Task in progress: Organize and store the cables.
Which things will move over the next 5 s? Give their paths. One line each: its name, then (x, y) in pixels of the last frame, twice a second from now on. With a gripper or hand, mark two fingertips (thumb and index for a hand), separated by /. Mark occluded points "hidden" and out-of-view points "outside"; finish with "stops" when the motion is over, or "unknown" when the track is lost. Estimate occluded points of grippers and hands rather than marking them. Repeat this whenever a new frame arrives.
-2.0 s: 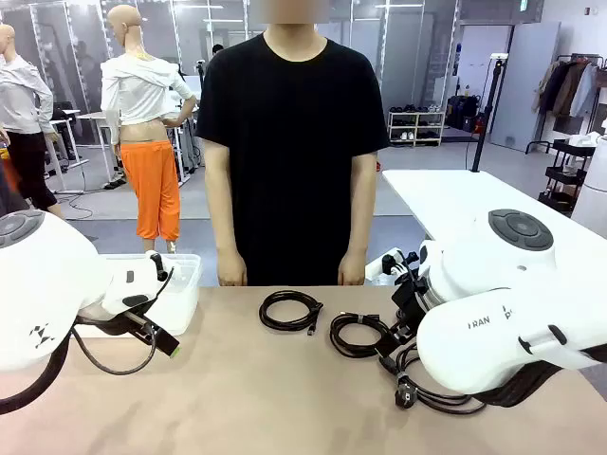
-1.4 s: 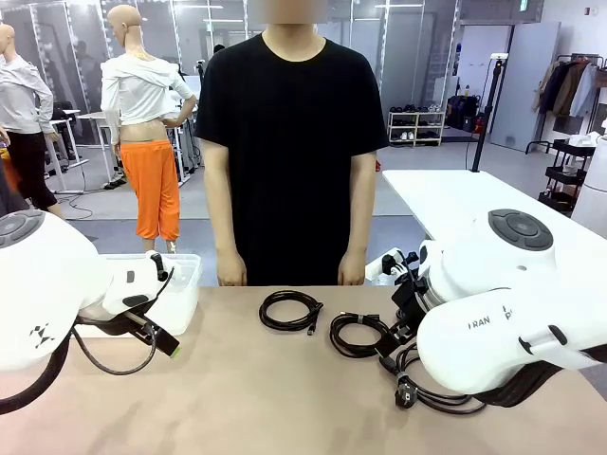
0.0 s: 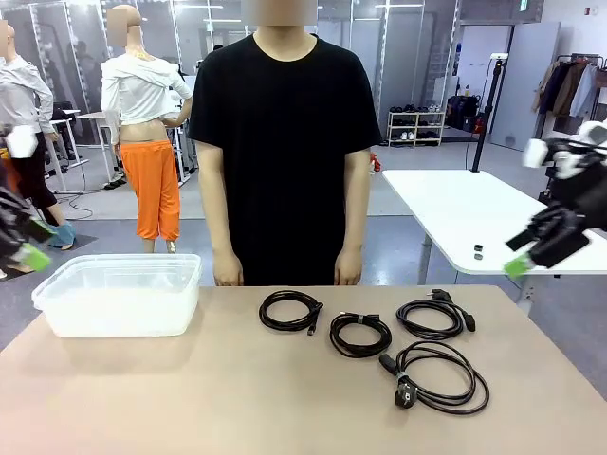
black power cable with angled connector: (435, 316) (435, 316) (435, 316) (435, 316) (429, 308) (399, 254) (372, 215) (374, 198) (390, 187) (406, 176) (411, 178)
hand on the left: (242, 284)/(234, 293) (239, 285)/(232, 294) (242, 286)/(235, 297) (257, 281)/(251, 286) (295, 275)/(290, 282) (327, 273)/(323, 282) (380, 230)/(378, 243) (394, 202)/(392, 213) (411, 187)/(410, 196) (428, 172)/(429, 178) (447, 196)/(446, 205)
hand on the right: (336, 282)/(343, 289) (337, 280)/(345, 286) (392, 249)/(396, 263) (447, 286)/(463, 295) (438, 303)/(457, 310) (407, 258)/(418, 266) (379, 214)/(389, 222) (380, 192)/(391, 199) (400, 180)/(409, 187) (419, 168)/(427, 174) (417, 173)/(428, 177)
robot's left gripper: (42, 266)/(48, 239) outside outside stops
robot's right gripper: (511, 249)/(509, 271) outside outside outside outside outside outside outside outside outside (525, 278)/(500, 290)

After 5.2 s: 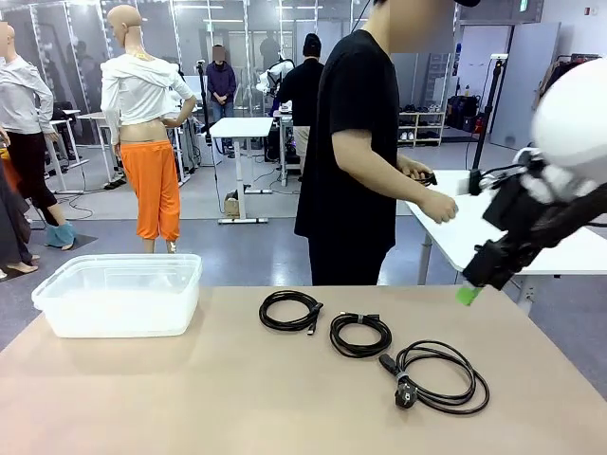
loosely coiled black power cable: (436, 378) (436, 378) (436, 378) (436, 378) (436, 378) (437, 378) (439, 379) (435, 367) (437, 370) (427, 368) (381, 368)
black power cable with angled connector: (414, 179) hidden hidden hidden (437, 171) (436, 174) (432, 177) (432, 180) (431, 180) (428, 176) (423, 175)
hand on the left: (455, 206)/(453, 216) outside outside outside (447, 143)/(457, 154) (443, 146)/(450, 160) (444, 154)/(449, 166) (446, 155)/(450, 170) (447, 152)/(453, 162) (451, 146)/(456, 154) (447, 146)/(452, 155)
hand on the right: (415, 175)/(429, 178) (425, 173)/(436, 177) (430, 163)/(441, 165) (435, 152)/(446, 153) (439, 144)/(450, 144) (438, 148)/(449, 151) (439, 153)/(451, 156) (439, 154)/(451, 159) (437, 151)/(448, 156) (434, 148)/(444, 153) (430, 146)/(441, 152)
robot's right gripper: (494, 287)/(464, 299) (448, 323)/(405, 329) (434, 350)/(389, 355) (433, 377)/(388, 381) (429, 380)/(387, 381) (411, 385)/(400, 385) (409, 379)/(399, 379) (408, 357)/(400, 358) (409, 362)/(400, 362) (409, 362)/(400, 362) (359, 356)/(350, 357)

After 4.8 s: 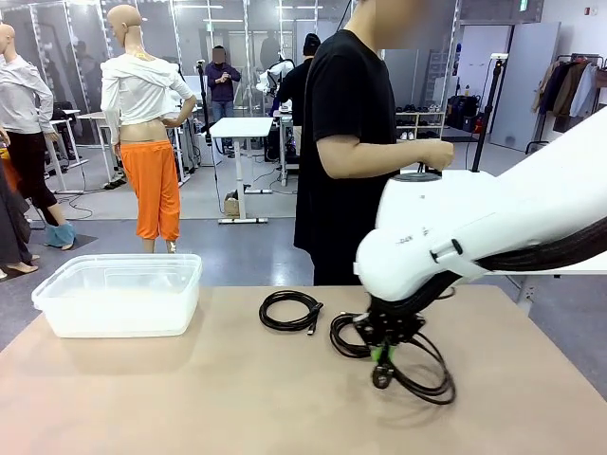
loosely coiled black power cable: (413, 366) (334, 372) (283, 375) (270, 379) stops
black power cable with angled connector: (426, 174) (419, 175) hidden hidden hidden hidden (403, 177) stops
hand on the left: (448, 144)/(452, 154) (446, 148)/(451, 158) outside outside outside outside outside outside (445, 168)/(451, 179) stops
hand on the right: (432, 146)/(442, 152) (428, 147)/(439, 153) outside outside outside outside (430, 157)/(442, 162) (434, 161)/(446, 167) stops
robot's left gripper: outside outside outside outside outside outside outside (81, 319)/(75, 297) (127, 312)/(114, 292) (124, 314)/(112, 293) (178, 312)/(147, 301)
robot's right gripper: (390, 358)/(381, 358) (311, 361)/(302, 363) (252, 375)/(243, 377) (249, 371)/(211, 381) (269, 333)/(223, 342) (323, 310)/(283, 317) (382, 313)/(353, 320) (446, 319)/(424, 331) (447, 320)/(429, 334) (453, 317)/(434, 331) (511, 289)/(505, 310)

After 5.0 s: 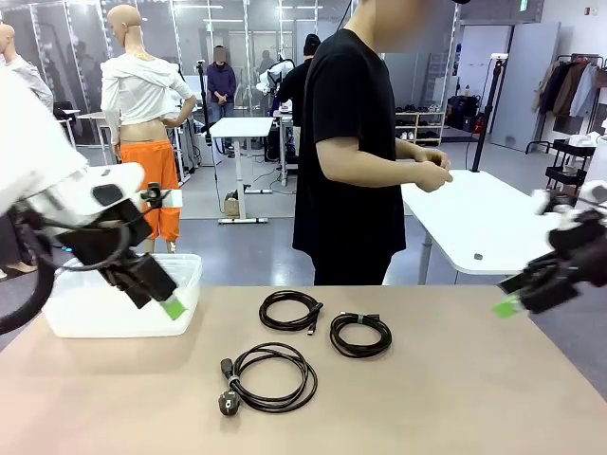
loosely coiled black power cable: (269, 379) (269, 379) (269, 379) (269, 379) (269, 379) (269, 379) (269, 379) (254, 359) (235, 333) (211, 311) (214, 320)
robot's left gripper: (178, 312)/(147, 301) (226, 306)/(184, 300) (246, 330)/(201, 325) (252, 355)/(207, 354) (253, 374)/(208, 379) (249, 376)/(217, 381) (246, 384)/(223, 387) (239, 384)/(230, 385) (228, 339)/(220, 340) (189, 294)/(180, 294) (194, 302)/(186, 302)
robot's right gripper: (511, 289)/(505, 310) outside outside outside stops

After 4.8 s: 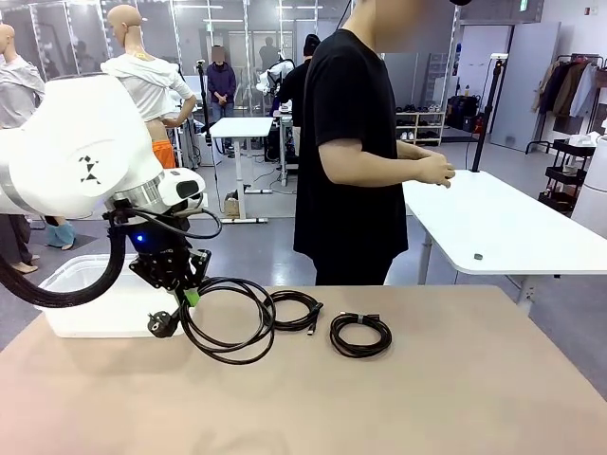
loosely coiled black power cable: (216, 319) (211, 321) (133, 277) (122, 258) (128, 271) (127, 294) (126, 303) stops
black power cable with angled connector: (406, 173) (406, 173) (406, 171) (406, 163) (406, 159) (406, 159) (407, 164) (415, 180) (428, 215) (442, 257) (466, 338)
small dark cable tie: hidden hidden hidden hidden hidden hidden hidden hidden hidden (455, 260) (476, 351)
hand on the left: (449, 163)/(453, 176) (449, 161)/(454, 174) (447, 158)/(452, 169) (444, 144)/(451, 155) (441, 137)/(451, 149) (442, 135)/(451, 144) (443, 144)/(451, 154) (431, 172)/(432, 184) (419, 206)/(415, 220) (413, 242)/(407, 254) (439, 318)/(421, 327)
hand on the right: (435, 159)/(447, 167) (436, 156)/(450, 162) (435, 154)/(449, 158) (434, 143)/(447, 144) (430, 138)/(443, 136) (430, 137)/(443, 136) (430, 145)/(443, 148) (435, 172)/(446, 178) (437, 198)/(446, 204) (433, 218)/(443, 221) (423, 223)/(429, 227)
robot's left gripper: (193, 300)/(185, 300) (191, 301)/(183, 301) (117, 259)/(110, 259) (104, 245)/(97, 246) (110, 260)/(103, 261) (113, 268)/(92, 271) (117, 266)/(91, 270) (116, 264)/(81, 268) (117, 266)/(81, 270) (117, 265)/(82, 270) (108, 253)/(74, 255)

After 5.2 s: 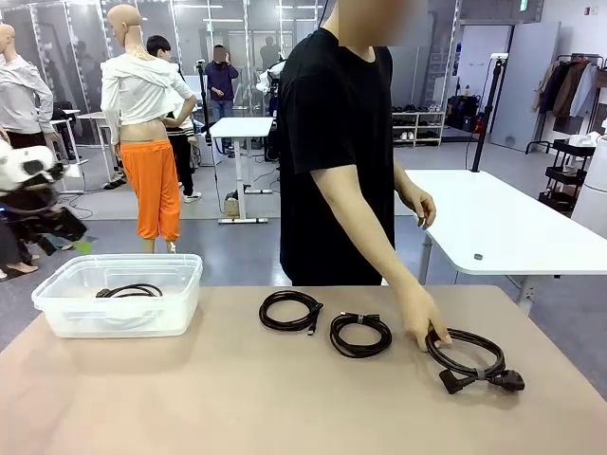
black power cable with angled connector: (472, 361) (458, 358) stops
coiled black data cable: (290, 312) (290, 312) (290, 312) (290, 312) (290, 312) (292, 310) (294, 309) (346, 273) (398, 238) (450, 206) (447, 192)
hand on the left: (448, 341)/(425, 350) (434, 324)/(410, 345) (367, 285)/(358, 294) (343, 277)/(335, 284) (329, 277)/(320, 283) (326, 292)/(314, 297) (323, 308)/(309, 310) (363, 265)/(353, 272) (403, 222)/(396, 234) (455, 210)/(450, 225) (466, 253)/(480, 254)
hand on the right: (420, 224)/(426, 227) (413, 227)/(416, 233) (415, 225)/(419, 232) (415, 229)/(418, 236) (415, 235)/(416, 242) (419, 227)/(420, 233) (423, 218)/(424, 224) (413, 219)/(415, 226) (403, 219)/(407, 228) (434, 190)/(451, 192) (432, 182)/(450, 180)
robot's left gripper: (86, 251)/(55, 251) outside outside outside outside stops
robot's right gripper: outside outside outside outside outside outside (552, 331)/(580, 375) (505, 352)/(532, 392) (483, 349)/(502, 390) (472, 366)/(489, 405) (468, 375)/(478, 398)

